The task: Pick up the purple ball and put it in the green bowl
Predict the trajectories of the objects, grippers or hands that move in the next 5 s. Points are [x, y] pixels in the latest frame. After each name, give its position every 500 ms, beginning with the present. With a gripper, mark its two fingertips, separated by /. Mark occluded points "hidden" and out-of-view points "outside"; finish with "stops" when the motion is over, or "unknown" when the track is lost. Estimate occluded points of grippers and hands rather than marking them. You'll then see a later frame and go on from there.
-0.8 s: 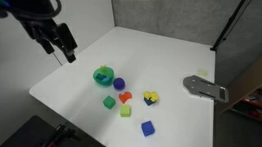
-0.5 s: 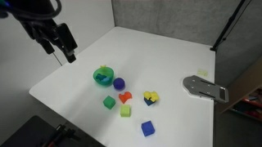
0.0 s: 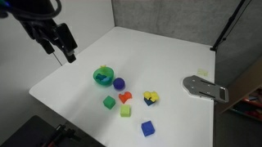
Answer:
gripper: [72, 63]/[53, 54] [74, 62]/[55, 54] [85, 58]/[68, 52] [96, 56]/[80, 52] [107, 61]/[96, 54] [117, 70]/[110, 62] [122, 77]/[118, 69] [122, 82]/[119, 74] [121, 85]/[119, 76] [119, 87]/[118, 78] [120, 86]/[119, 79]

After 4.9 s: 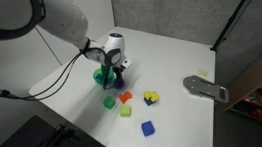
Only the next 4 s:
purple ball: [119, 83] [114, 76] [108, 69] [104, 65] [104, 73] [107, 72] stops
gripper: [120, 86]/[118, 79] [121, 79]/[119, 73] [114, 65]/[113, 60] [104, 67]/[102, 61] [103, 71]/[100, 63] [103, 66]/[98, 59] [107, 59]/[98, 53] [105, 57]/[96, 50] [97, 44]/[83, 38]

